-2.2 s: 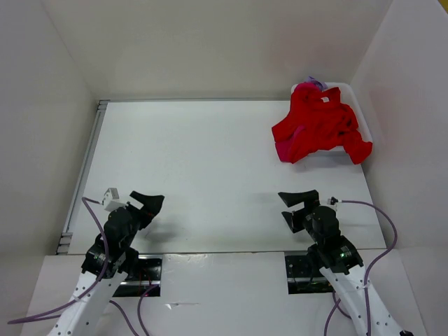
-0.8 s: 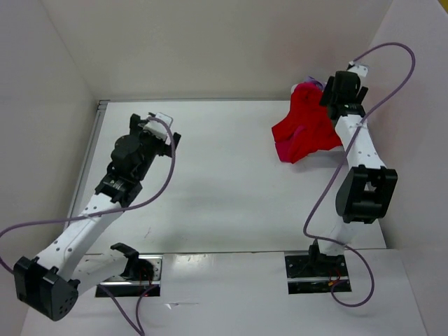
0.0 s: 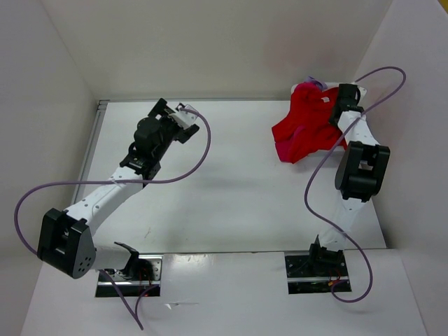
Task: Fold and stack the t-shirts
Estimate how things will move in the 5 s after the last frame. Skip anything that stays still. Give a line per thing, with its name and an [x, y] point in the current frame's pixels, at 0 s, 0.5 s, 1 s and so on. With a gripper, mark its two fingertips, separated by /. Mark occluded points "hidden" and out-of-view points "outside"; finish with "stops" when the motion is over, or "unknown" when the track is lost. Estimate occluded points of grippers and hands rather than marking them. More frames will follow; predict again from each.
red t-shirt: [319, 125] [332, 120] [346, 115] [323, 107] [240, 107] [223, 167] [226, 175] stops
left gripper: [162, 98]/[198, 127] [158, 100]/[191, 125] [154, 103]/[184, 123] [139, 105]/[175, 118] [103, 107]/[159, 108] [95, 112]/[153, 113] [123, 129]/[172, 138] [155, 159]/[189, 165] [165, 174]/[190, 173] [177, 174]/[188, 173] [182, 174]/[187, 171]
right gripper: [332, 123]/[347, 126] [346, 107]/[357, 110] [360, 92]/[367, 93] [343, 76]/[346, 79] [268, 76]/[277, 80] [241, 145]/[274, 143] [234, 174]/[260, 172] [223, 182]/[245, 180] [218, 176]/[242, 174] [209, 177]/[229, 173] [207, 177]/[216, 176]

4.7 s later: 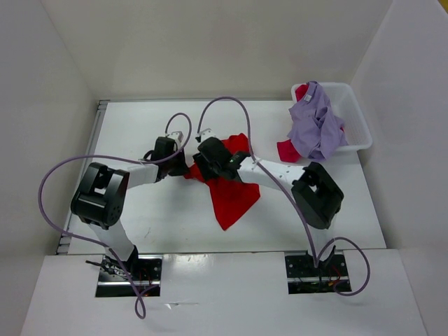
red t-shirt: [228, 176] [228, 176] [225, 165] [216, 112] [211, 136] [205, 147] [204, 161] [202, 174] [201, 179] stops
left gripper: [183, 174]/[188, 171] [181, 173]/[186, 171] [174, 155]/[178, 152] [152, 74]/[154, 70] [139, 82]/[142, 78] [131, 74]/[137, 70] [141, 96]/[152, 91] [152, 117]/[168, 112] [163, 163]/[189, 163] [166, 177]/[190, 179] [171, 188]/[182, 188]
right gripper: [204, 179]/[221, 175] [210, 176]/[215, 175] [220, 159]/[225, 160] [249, 86]/[254, 90] [231, 139]/[236, 140] [225, 148]/[234, 149] [223, 143]/[240, 143] [222, 138]/[246, 138] [221, 194]/[243, 188] [224, 222]/[243, 214] [227, 227]/[235, 223]

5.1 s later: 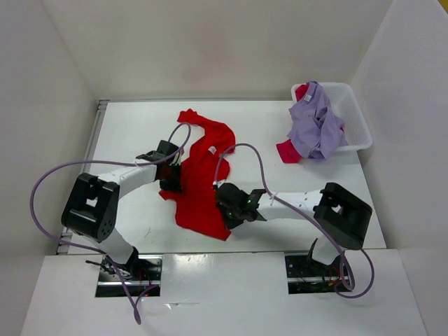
red t-shirt: [201, 178] [196, 180] [196, 180] [194, 180] [193, 179] [190, 172] [170, 156] [184, 159] stops
left gripper: [172, 190]/[181, 190] [151, 186]/[178, 183] [148, 190]/[175, 186] [135, 181]/[161, 174] [137, 191]/[163, 186] [144, 176]/[151, 174] [122, 132]/[126, 128] [127, 123]/[136, 120] [113, 163]/[136, 153] [114, 191]/[142, 174] [112, 188]/[138, 169]
right gripper: [228, 228]/[234, 225] [230, 205]/[239, 204] [217, 226]/[238, 217] [211, 228]/[231, 218] [206, 223]/[225, 214] [223, 199]/[227, 198] [244, 171]/[248, 174] [241, 153]/[247, 156] [249, 158]/[268, 158] [252, 170]/[274, 171] [256, 169]/[274, 171]

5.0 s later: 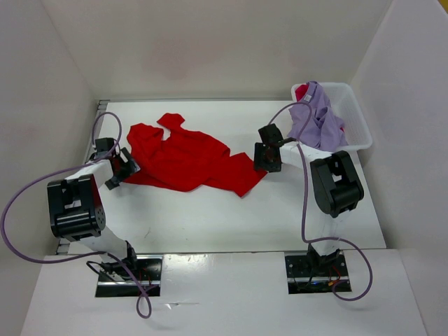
red t-shirt: [187, 159] [187, 159] [186, 160] [196, 157] [207, 153] [213, 150] [208, 147] [202, 145] [199, 156] [200, 173] [198, 177]
left gripper: [111, 188]/[139, 169] [126, 179]/[130, 173] [135, 174]/[138, 170] [139, 173]/[141, 169] [141, 170]/[143, 166] [140, 166]/[143, 162] [135, 160]/[137, 156] [130, 155]/[132, 151] [127, 162]/[129, 158] [124, 176]/[132, 169] [117, 178]/[137, 166]
right gripper: [256, 169]/[274, 171] [258, 171]/[263, 171] [260, 173]/[263, 177] [266, 176]/[270, 180] [273, 177]/[277, 181] [280, 176]/[283, 180] [283, 168]/[286, 173] [287, 161]/[289, 166] [283, 174]/[286, 179] [274, 197]/[282, 201] [270, 204]/[287, 207]

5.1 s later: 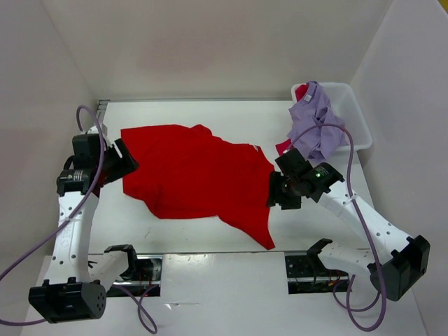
left gripper: [115, 178]/[138, 166] [138, 168]/[159, 154] [106, 167]/[123, 188] [114, 177]/[127, 195] [142, 192]/[148, 212] [164, 201]/[158, 223] [171, 203]/[156, 224] [168, 200]/[153, 223] [160, 194]/[150, 220] [157, 185]/[151, 207] [124, 174]/[132, 197]
right gripper: [269, 206]/[288, 209] [239, 179]/[261, 180] [231, 166]/[251, 170] [226, 170]/[247, 175] [225, 173]/[246, 177] [224, 175]/[245, 178] [226, 176]/[247, 179] [233, 175]/[252, 180] [242, 174]/[260, 183] [239, 175]/[256, 183] [238, 175]/[255, 183]

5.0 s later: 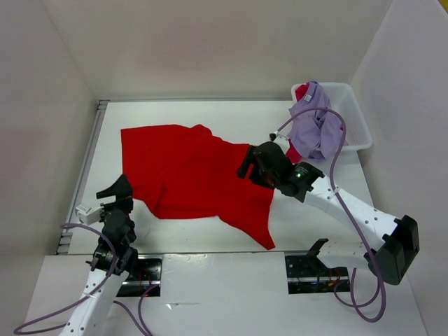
red t-shirt: [198, 178] [198, 178] [198, 178] [198, 178] [198, 178] [198, 178] [198, 178] [198, 177] [196, 172] [194, 167] [193, 163]
left gripper: [124, 174]/[132, 197] [108, 177]/[127, 190] [112, 165]/[143, 170] [144, 159]/[170, 168] [148, 188]/[175, 178] [152, 187]/[175, 178] [159, 188]/[166, 185] [157, 191]/[162, 188] [148, 188]/[154, 187] [140, 186]/[146, 185] [133, 184]/[139, 184]
right gripper: [238, 175]/[255, 183] [242, 173]/[259, 181] [250, 175]/[267, 181] [255, 184]/[273, 191] [255, 193]/[272, 201] [254, 198]/[272, 207] [252, 211]/[274, 222] [249, 221]/[271, 230] [252, 209]/[271, 217] [255, 196]/[272, 204] [257, 186]/[272, 192]

